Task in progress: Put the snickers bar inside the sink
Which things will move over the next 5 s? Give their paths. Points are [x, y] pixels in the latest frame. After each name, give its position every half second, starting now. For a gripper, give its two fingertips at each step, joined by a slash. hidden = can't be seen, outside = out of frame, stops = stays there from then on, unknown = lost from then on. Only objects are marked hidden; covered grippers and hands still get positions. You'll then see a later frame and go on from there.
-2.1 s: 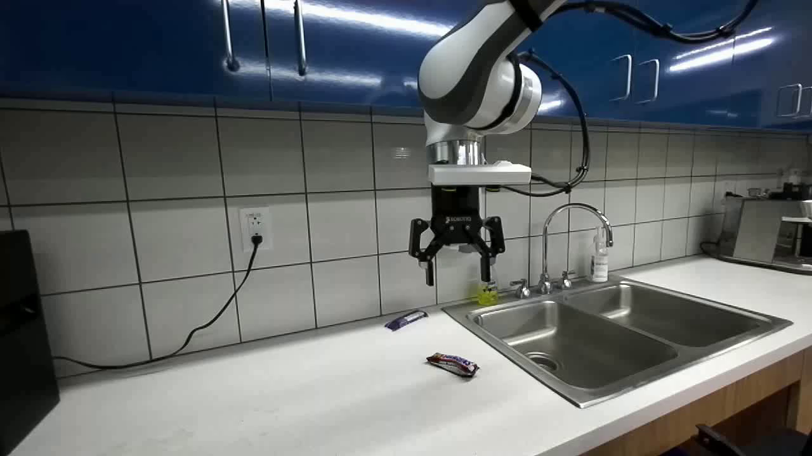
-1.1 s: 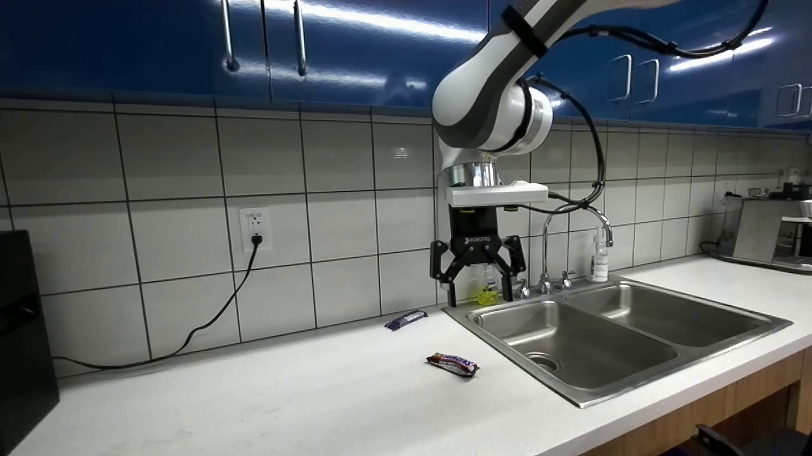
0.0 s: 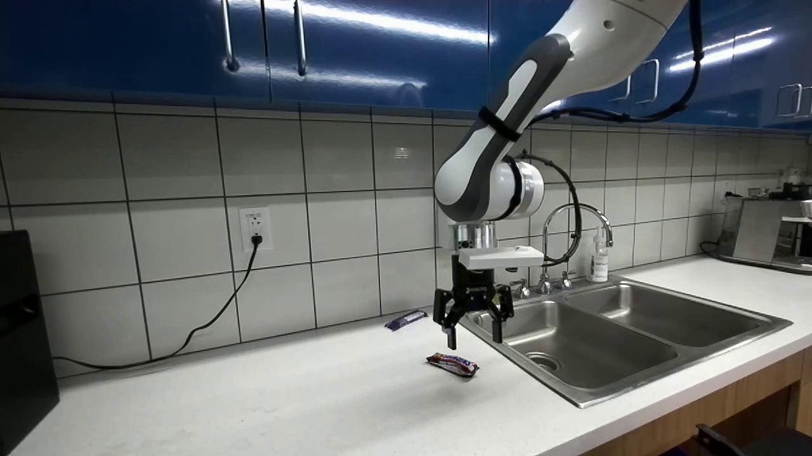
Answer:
gripper: [495, 341]/[455, 348] [478, 342]/[441, 350] [464, 342]/[430, 350] [464, 347]/[435, 356] [466, 345]/[439, 355] [468, 348]/[441, 357] [473, 354]/[447, 364] [473, 357]/[448, 367] [468, 364]/[455, 369] [464, 366]/[459, 368] [460, 357]/[456, 358]

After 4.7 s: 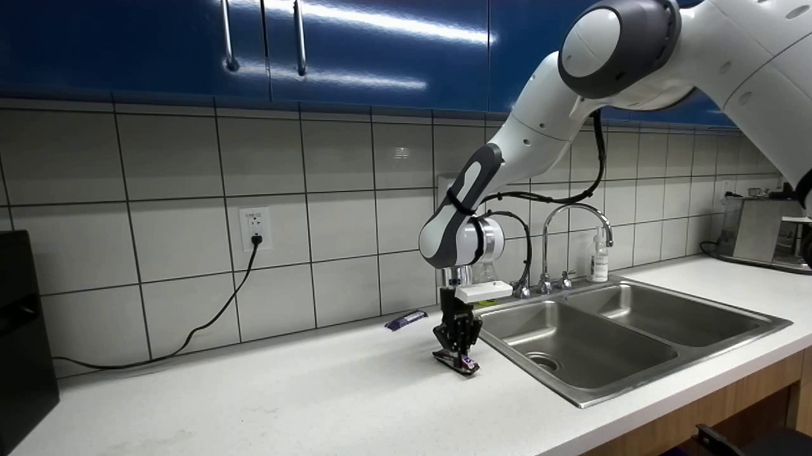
brown Snickers bar: [457, 362] [467, 348] [478, 334] [495, 322] [526, 316] [550, 311] [557, 310] [557, 314] [559, 327] [563, 349] [563, 356]
gripper: [463, 365]/[459, 367] [458, 350]/[454, 352] [468, 336]/[464, 337] [502, 327]/[497, 326] [534, 320]/[529, 319] [557, 317]/[551, 316] [561, 317]/[555, 316] [561, 317]/[555, 316] [562, 332]/[557, 331] [567, 355]/[561, 354] [565, 370]/[560, 369]

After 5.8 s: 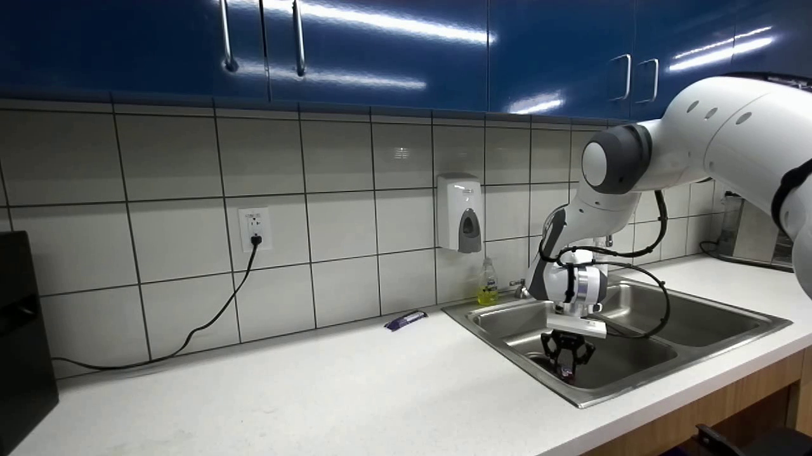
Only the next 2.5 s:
gripper: [573, 375]/[557, 372] [578, 363]/[545, 357] [577, 342]/[545, 341] [584, 336]/[551, 340] [610, 345]/[573, 352] [637, 349]/[597, 358]

